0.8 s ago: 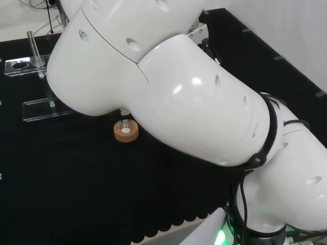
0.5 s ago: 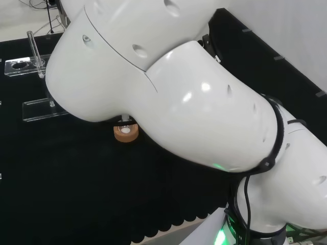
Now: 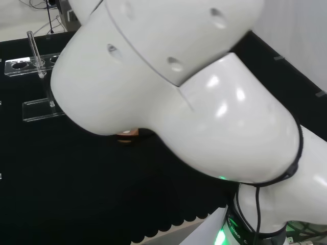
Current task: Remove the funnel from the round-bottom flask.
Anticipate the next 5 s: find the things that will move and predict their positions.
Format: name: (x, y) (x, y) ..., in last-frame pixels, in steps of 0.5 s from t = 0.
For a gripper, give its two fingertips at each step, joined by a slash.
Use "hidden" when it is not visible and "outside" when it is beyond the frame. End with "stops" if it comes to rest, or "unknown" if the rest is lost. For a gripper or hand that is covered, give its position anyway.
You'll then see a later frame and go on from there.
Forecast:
robot gripper: (147, 83)/(170, 71) (127, 84)/(153, 76) (110, 86)/(140, 81) (110, 91)/(139, 88) (111, 91)/(138, 89) (110, 79)/(137, 77) (107, 76)/(134, 74) (106, 76)/(133, 74) (102, 78)/(129, 76) (97, 80)/(124, 78) (93, 81)/(119, 79)

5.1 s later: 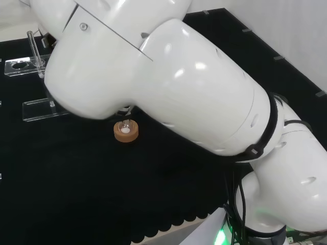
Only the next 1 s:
robot gripper: (92, 82)/(119, 80) (78, 84)/(105, 82) (73, 87)/(100, 85)

